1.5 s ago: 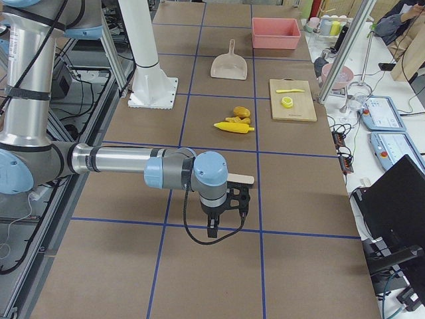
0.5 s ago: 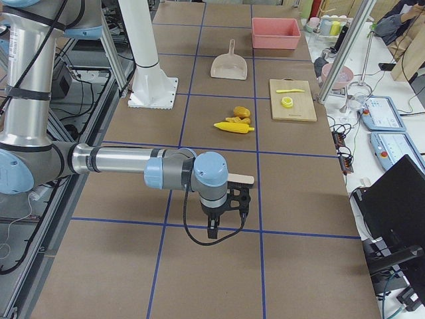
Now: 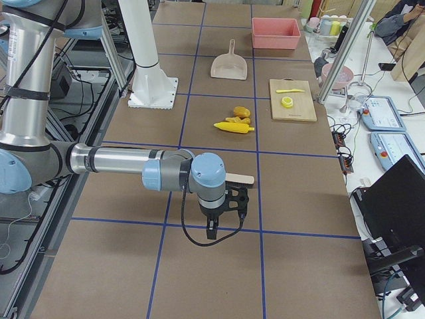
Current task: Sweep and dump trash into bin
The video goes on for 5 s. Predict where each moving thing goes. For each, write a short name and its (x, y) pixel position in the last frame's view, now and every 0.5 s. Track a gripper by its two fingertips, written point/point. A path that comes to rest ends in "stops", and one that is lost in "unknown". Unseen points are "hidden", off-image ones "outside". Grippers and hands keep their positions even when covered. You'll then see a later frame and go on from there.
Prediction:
robot's left gripper: outside/(238, 3) outside outside/(252, 4) (256, 4)/(248, 9) (252, 22)/(240, 24) (248, 31)/(236, 32) (247, 32)/(234, 32) (244, 39)/(231, 39) (239, 49)/(226, 49) (234, 52)/(222, 52) (232, 53)/(220, 53)
robot's right gripper: (216, 210)/(214, 234) (214, 208)/(213, 233) (211, 210)/(211, 234) (216, 195)/(214, 217) (215, 162)/(211, 181) (213, 158)/(210, 174) (209, 163)/(206, 180) (206, 167)/(203, 182) (204, 170)/(202, 181) (203, 173)/(202, 177) (204, 169)/(204, 174)

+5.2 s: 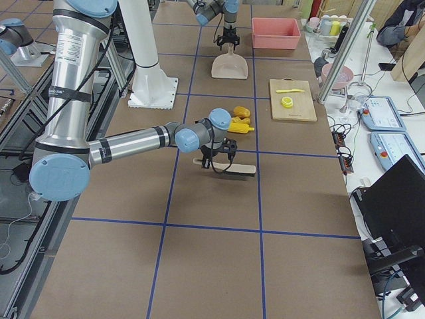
beige hand brush: (226, 167) (227, 159) (228, 152) (228, 149) (228, 144) (229, 136) (230, 130) (230, 130) (228, 130) stops
beige dustpan: (230, 64) (230, 64) (230, 64) (230, 63) (231, 63) (232, 61) (234, 59) (237, 57) (240, 63) (243, 69) (246, 75)
robot's left gripper: (232, 53)/(220, 53) (233, 55)/(221, 55) (232, 55)/(221, 55) (230, 56)/(222, 56) (229, 56)/(222, 56) (228, 56)/(224, 56) (230, 53)/(226, 52) (231, 48)/(227, 48) (238, 49)/(233, 49) (246, 57)/(241, 57) (250, 66)/(245, 65)
robot's right gripper: (204, 165)/(204, 169) (204, 154)/(203, 159) (206, 150)/(207, 155) (206, 148)/(206, 153) (209, 140)/(208, 145) (215, 129)/(214, 134) (211, 126)/(211, 131) (212, 125)/(211, 129) (212, 125)/(211, 129) (211, 124)/(210, 129) (204, 121)/(203, 126)

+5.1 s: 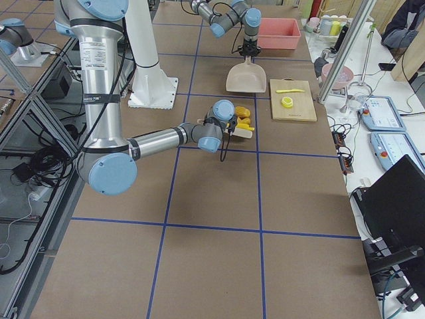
beige hand brush: (225, 129) (222, 124) (219, 120) (219, 116) (220, 117) (220, 118) (221, 119) (215, 119) (213, 121) (213, 121) (216, 117)
beige dustpan: (246, 76) (245, 83) (244, 90) (244, 92) (242, 92) (241, 93) stops
yellow toy corn cob: (234, 127) (234, 125) (234, 123) (235, 120) (235, 120) (235, 119) (235, 119) (235, 119) stops
toy ginger root: (238, 120) (239, 119) (239, 117) (239, 114) (239, 114) (239, 113) (239, 113) (239, 113) (239, 113) (239, 112) (241, 109)
orange-brown toy potato: (242, 112) (242, 111) (242, 110) (242, 108) (241, 107) (241, 106) (241, 106) (240, 106) (242, 102) (243, 99) (245, 96)
robot's left gripper: (250, 67)/(246, 66) (250, 74)/(245, 74) (248, 78)/(243, 78) (246, 79)/(242, 78) (244, 81)/(240, 80) stops
robot's right gripper: (203, 120)/(202, 125) (200, 116)/(199, 121) (201, 112)/(199, 116) (202, 109)/(200, 113) (203, 108)/(201, 113) (203, 109)/(202, 114) (202, 115)/(201, 120) (199, 116)/(199, 121) (195, 118)/(195, 123) (195, 118)/(195, 122) (198, 114)/(198, 118)

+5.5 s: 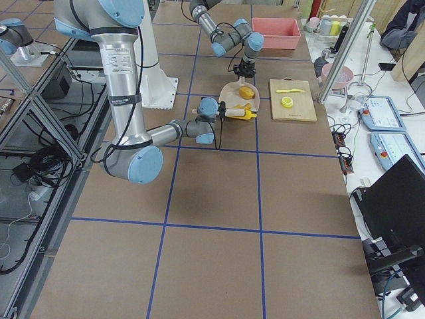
beige hand brush: (219, 112) (222, 114) (224, 116) (223, 122) (223, 124) (223, 122) (224, 119) (225, 117) (226, 115) (228, 112) (228, 110)
yellow toy corn cob: (237, 114) (239, 114) (240, 114) (240, 113) (240, 113) (240, 113) (240, 113) (241, 112) (241, 110) stops
robot's right gripper: (201, 110)/(201, 115) (203, 108)/(203, 113) (205, 115)/(205, 119) (203, 122)/(203, 126) (203, 122)/(203, 127) (204, 120)/(204, 124) (205, 116)/(205, 120) (206, 113)/(206, 117) (209, 110)/(209, 115) (211, 107)/(210, 112) (211, 104)/(210, 108)

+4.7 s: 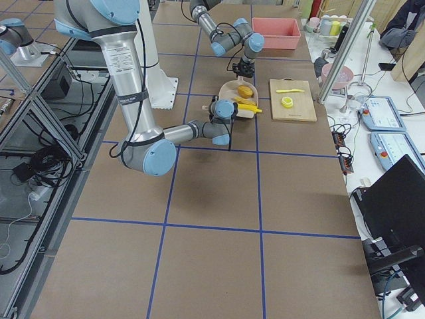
beige hand brush: (228, 112) (228, 109) (228, 106) (230, 108) (229, 118) (228, 123) (227, 117) (227, 111) (227, 107) (228, 103) (228, 100)
robot's right gripper: (211, 106)/(211, 111) (210, 103)/(209, 107) (210, 100)/(210, 105) (212, 103)/(212, 107) (210, 115)/(210, 120) (208, 120)/(208, 125) (208, 113)/(207, 118) (209, 107)/(209, 112) (210, 101)/(210, 106) (211, 98)/(211, 102) (211, 95)/(210, 99)

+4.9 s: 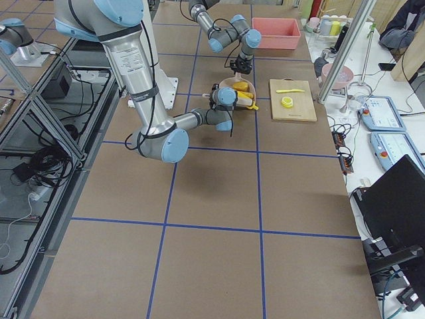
beige hand brush: (228, 100) (228, 100) (228, 100) (230, 100) (233, 101) (240, 103) (246, 106) (253, 109) (260, 113) (265, 114) (264, 108)
beige dustpan: (236, 91) (235, 90) (234, 88) (234, 87) (233, 86) (233, 85) (233, 84) (237, 74) (240, 65) (244, 53) (249, 33)
yellow toy corn cob: (240, 102) (240, 101) (239, 100) (238, 98) (238, 96) (240, 93) (241, 90) (244, 80) (247, 70) (251, 58) (254, 36)
toy ginger root: (242, 95) (241, 94) (240, 93) (240, 92) (239, 91) (238, 89) (237, 86) (240, 76) (243, 66) (247, 53) (250, 32)
orange-brown toy potato: (240, 86) (240, 85) (239, 84) (239, 83) (238, 82) (238, 81) (238, 80) (241, 70) (244, 61) (247, 49) (250, 29)
robot's left gripper: (238, 78)/(234, 77) (237, 77)/(233, 76) (237, 76)/(233, 75) (237, 75)/(233, 74) (237, 75)/(233, 74) (237, 75)/(233, 74) (238, 74)/(233, 73) (239, 68)/(235, 68) (243, 61)/(238, 61) (245, 47)/(240, 46) (249, 27)/(245, 27)
robot's right gripper: (211, 95)/(210, 100) (210, 94)/(210, 98) (211, 95)/(210, 99) (212, 95)/(212, 100) (215, 96)/(214, 101) (219, 97)/(218, 101) (226, 100)/(225, 104) (234, 108)/(233, 112) (239, 118)/(238, 123) (243, 113)/(244, 118) (241, 111)/(243, 116)

